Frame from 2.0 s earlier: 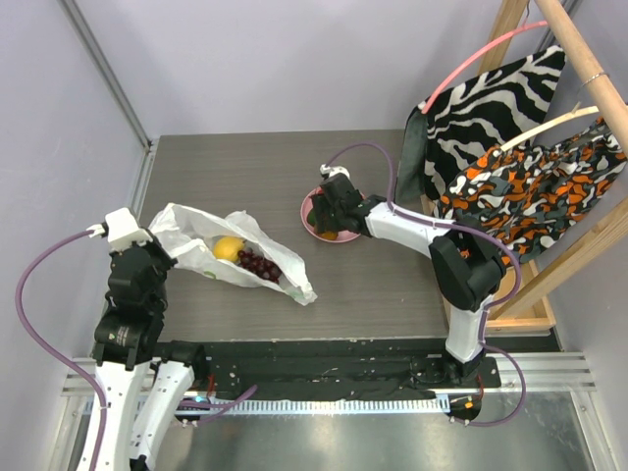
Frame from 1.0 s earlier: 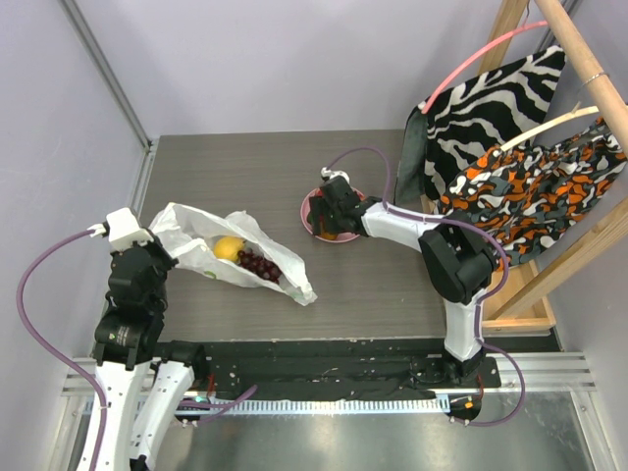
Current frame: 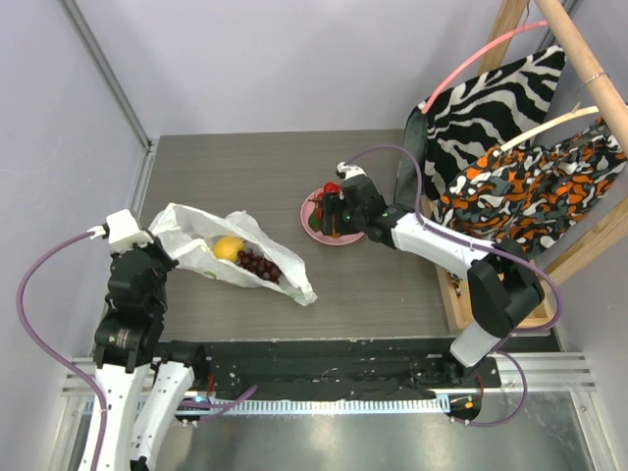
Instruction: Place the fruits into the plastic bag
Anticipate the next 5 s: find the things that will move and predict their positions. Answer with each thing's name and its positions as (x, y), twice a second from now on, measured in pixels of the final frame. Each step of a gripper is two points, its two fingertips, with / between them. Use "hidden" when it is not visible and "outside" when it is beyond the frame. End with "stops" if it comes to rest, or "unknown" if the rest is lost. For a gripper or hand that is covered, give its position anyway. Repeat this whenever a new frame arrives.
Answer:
orange fruit: (335, 228) (310, 235) (261, 255) (243, 254) (248, 234) (229, 240) hidden hidden hidden hidden hidden
robot's left gripper: (155, 237)/(156, 237) (159, 237)/(160, 236) (165, 235)/(166, 235) (166, 235)/(167, 235) (171, 234)/(172, 234) (171, 233)/(172, 233) (171, 233)/(172, 233) (171, 233)/(172, 233) (169, 233)/(170, 233) stops
robot's right gripper: (321, 227)/(342, 224) (304, 225)/(322, 218) (245, 266)/(256, 249) (243, 249)/(260, 237) (240, 234)/(259, 224) (217, 242)/(236, 230) (212, 247)/(232, 235) (208, 250)/(233, 233) (215, 253)/(240, 238) (218, 252)/(241, 234) (232, 269)/(243, 242)

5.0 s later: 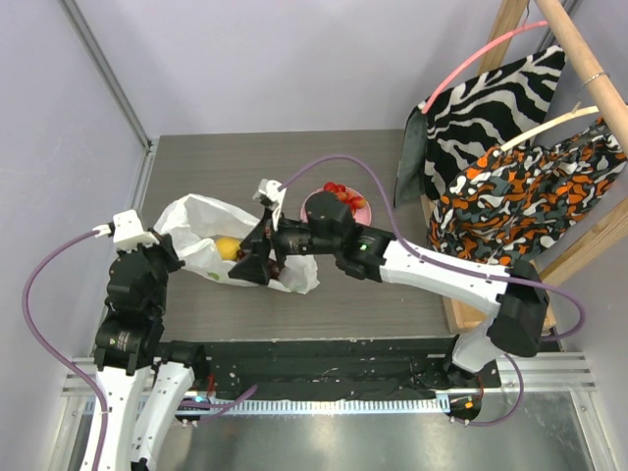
red lychee bunch with leaf: (337, 205) (337, 205) (337, 205) (335, 206) (332, 208) (332, 209) (334, 208) (330, 211) (331, 206) (304, 204) (275, 233)
robot's right gripper: (231, 271)/(241, 244) (283, 191)/(308, 180) (317, 203)/(347, 195) (311, 203)/(340, 193) (300, 210)/(324, 195) (306, 199)/(324, 187) (314, 199)/(317, 196) (318, 189)/(320, 188) (324, 177)/(327, 176) (309, 171)/(312, 169) (265, 222)/(266, 219)

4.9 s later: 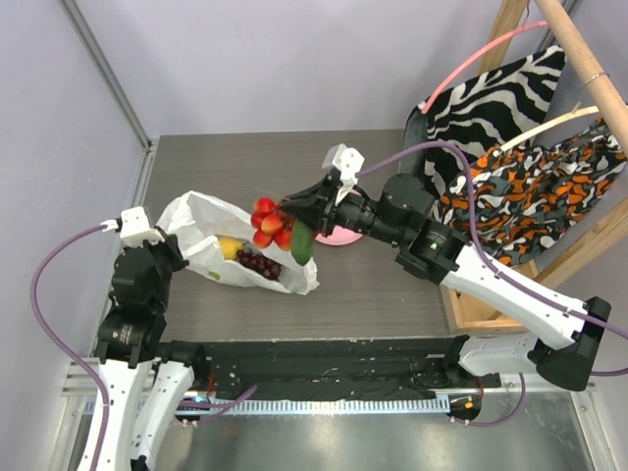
red lychee bunch with leaf: (281, 228) (261, 246) (258, 230) (241, 248) (233, 239) (224, 237) (222, 247) (219, 250) (217, 252) (220, 251) (224, 249)
yellow lemon: (229, 248) (229, 248) (228, 247) hidden hidden hidden hidden (223, 235) stops
robot's right gripper: (281, 203)/(282, 200) (242, 234)/(243, 232) (254, 195)/(256, 193) (225, 225)/(227, 223) (218, 202)/(220, 200) (200, 222)/(202, 220) (189, 234)/(207, 217) (202, 247)/(223, 223) (248, 242)/(271, 218) (280, 254)/(305, 235) (299, 263)/(299, 263)

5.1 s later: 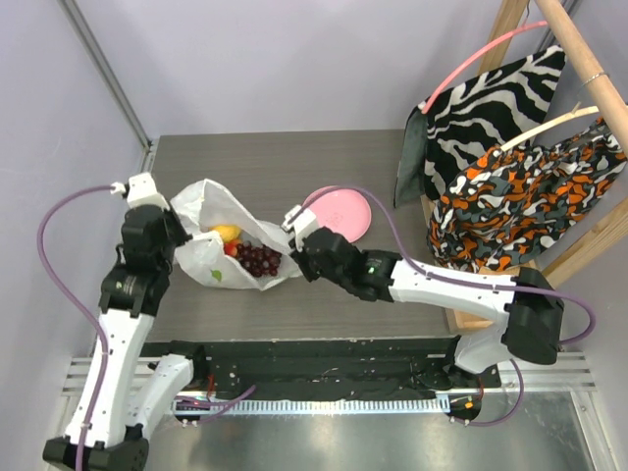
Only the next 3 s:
white plastic bag: (234, 238) (253, 226) (244, 246) (245, 249) (237, 252) stops
red lychee bunch with leaf: (225, 249) (253, 239) (234, 259) (234, 262) stops
yellow lemon: (226, 234) hidden (258, 255) stops
dark purple grapes: (258, 259) hidden hidden hidden (251, 275) stops
robot's left gripper: (174, 218)/(175, 218) (136, 169)/(138, 169) (162, 189)/(166, 189) (148, 193)/(193, 189) (141, 179)/(189, 177) (127, 174)/(175, 164) (114, 191)/(160, 176)
robot's right gripper: (296, 256)/(296, 256) (268, 166)/(268, 166) (285, 208)/(285, 208) (268, 218)/(300, 197) (258, 217)/(291, 193) (275, 182)/(311, 160) (347, 168)/(384, 164)

